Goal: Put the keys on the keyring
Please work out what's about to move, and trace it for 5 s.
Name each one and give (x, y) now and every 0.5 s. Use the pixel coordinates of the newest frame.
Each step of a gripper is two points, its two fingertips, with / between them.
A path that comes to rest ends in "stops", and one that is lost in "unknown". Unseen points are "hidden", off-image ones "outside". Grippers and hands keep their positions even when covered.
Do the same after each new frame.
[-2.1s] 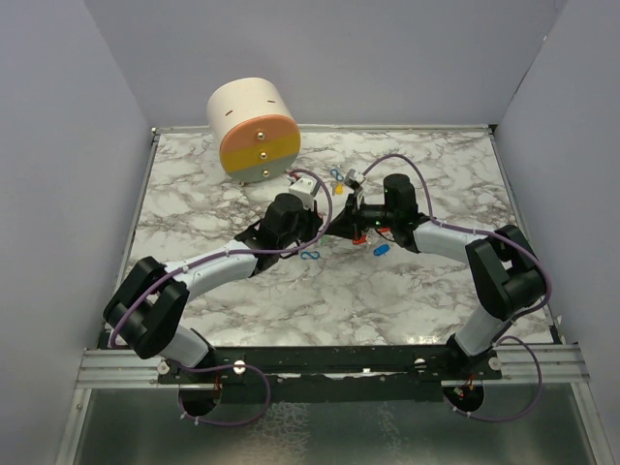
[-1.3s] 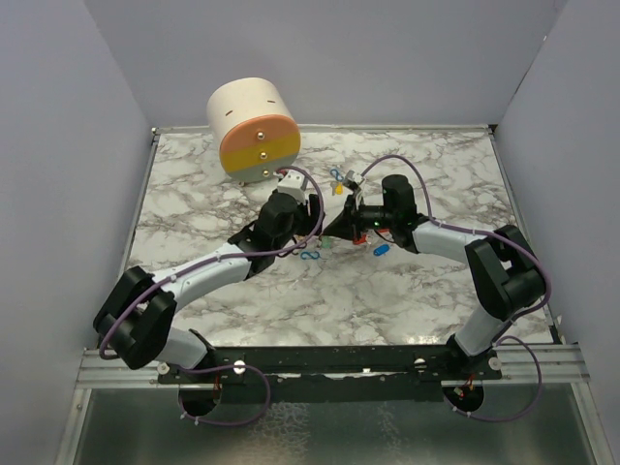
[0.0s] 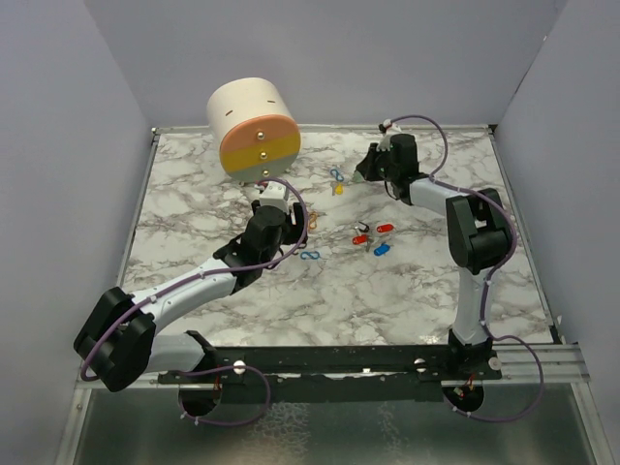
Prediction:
robot's right gripper: (355, 168)/(357, 168) (362, 185)/(376, 185) (379, 203)/(394, 205) (386, 228)/(399, 229) (370, 236)/(387, 233) (382, 239)/(400, 241) (382, 247)/(398, 250) (380, 241)/(392, 244) (386, 241)/(392, 242) (391, 241)/(393, 242) (397, 233)/(398, 233)

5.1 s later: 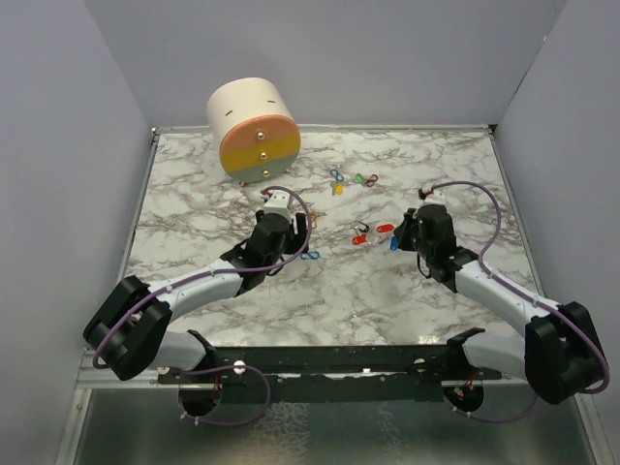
key with blue tag: (394, 243) (383, 245) (371, 246) (365, 247) (363, 249) (354, 259) (338, 277) (339, 278) (340, 278) (341, 277) (343, 273)
robot's left gripper: (284, 229)/(308, 232) (285, 237)/(308, 240) (284, 242)/(307, 244) (288, 240)/(310, 243) (287, 240)/(308, 243) (283, 242)/(304, 245) (278, 244)/(300, 246) stops
robot's right gripper: (396, 230)/(397, 231) (378, 231)/(379, 231) (368, 235)/(369, 234) (366, 236)/(367, 236) (366, 236)/(367, 236) (351, 249)/(352, 248) (335, 265)/(339, 263) (334, 265)/(340, 261) (336, 268)/(342, 265) (340, 266)/(341, 265) (343, 263)/(344, 262)

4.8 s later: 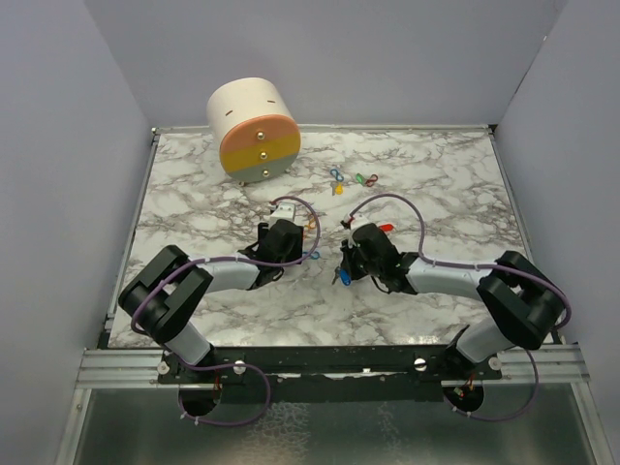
key with blue tag: (342, 276) (343, 267) (344, 263) (343, 264) (344, 263) (344, 263) (341, 266) (333, 264) stops
robot's left gripper: (275, 245)/(296, 247) (274, 243)/(296, 245) (275, 245)/(297, 248) (280, 244)/(297, 247) (288, 245)/(294, 246) (291, 245)/(292, 245) (295, 238)/(296, 238) (314, 243)/(315, 243) (325, 246)/(326, 247) stops
robot's right gripper: (341, 265)/(343, 265) (344, 256)/(345, 255) (344, 255)/(345, 255) (345, 255)/(346, 255) (345, 255)/(346, 255) (345, 256)/(346, 255) (341, 260)/(342, 259) (334, 257)/(335, 256) stops

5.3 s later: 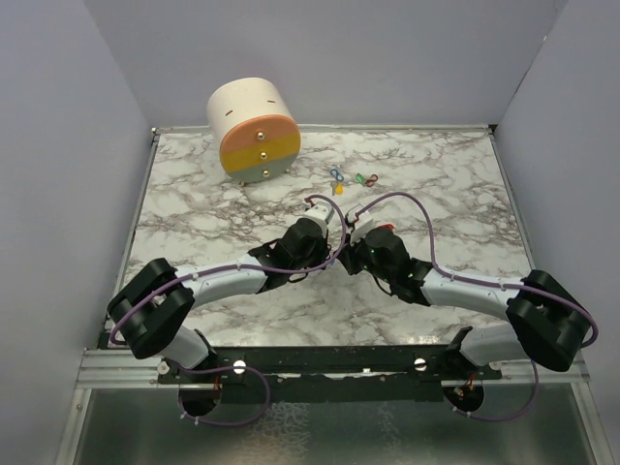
key with blue tag: (332, 262) (331, 262) (330, 263) (329, 264) (328, 265) (329, 265) (331, 263) (333, 248) (335, 234) (341, 217) (367, 193)
robot's left gripper: (327, 251)/(328, 251) (327, 251)/(328, 251) (327, 251)/(328, 251) (327, 251)/(328, 251) (327, 248)/(328, 248) (326, 248)/(329, 248) (313, 239)/(329, 244) (307, 235)/(325, 239) (287, 232)/(320, 237) (278, 232)/(311, 236) (279, 233)/(313, 237)
robot's right gripper: (334, 252)/(335, 251) (334, 253)/(335, 252) (332, 254)/(333, 253) (331, 255)/(332, 254) (330, 257)/(331, 257) (330, 258)/(331, 258) (330, 257)/(331, 256) (330, 257)/(332, 256) (334, 254)/(335, 253) (344, 200)/(345, 200) (364, 174)/(365, 174)

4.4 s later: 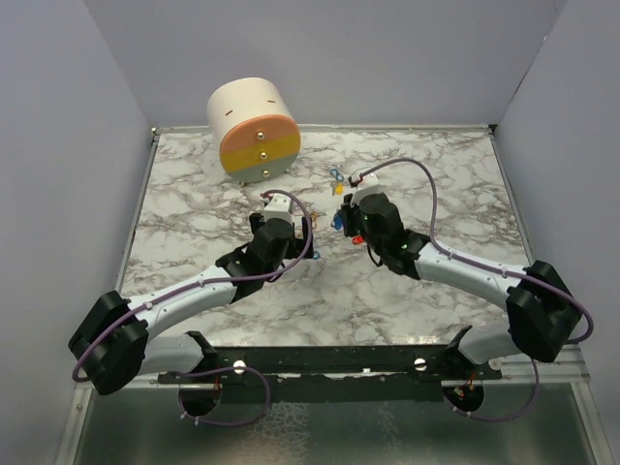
key with blue tag: (336, 222) (362, 197) (387, 175) (399, 180) hidden hidden (402, 185) stops
black S-shaped clip: (338, 217) hidden hidden hidden hidden hidden (394, 180) stops
robot's right gripper: (340, 211)/(341, 210) (360, 175)/(361, 175) (391, 166)/(393, 166) (402, 166)/(404, 166) (401, 173)/(410, 175) (388, 188)/(398, 188) (386, 217)/(396, 217) (373, 239)/(385, 238) (365, 237)/(384, 234) (359, 247)/(377, 242) (356, 242)/(374, 237)

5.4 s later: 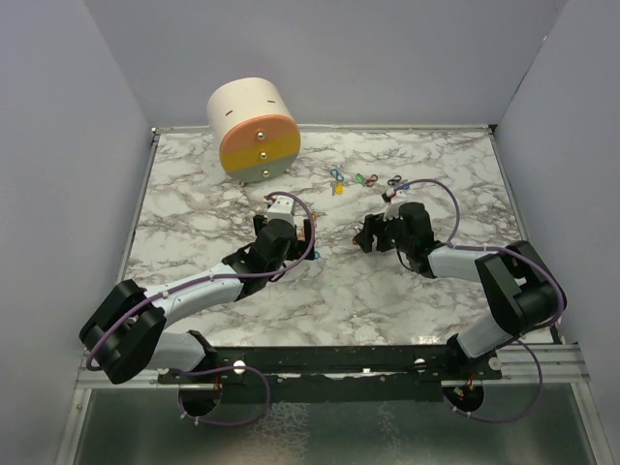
key with red tag: (361, 240) (361, 240) (361, 240) hidden hidden hidden (356, 257) stops
robot's right gripper: (355, 238)/(374, 232) (353, 237)/(372, 232) (352, 235)/(371, 230) (351, 236)/(369, 230) (349, 239)/(367, 233) (346, 252)/(364, 245) (354, 250)/(368, 247) (362, 250)/(367, 249) stops

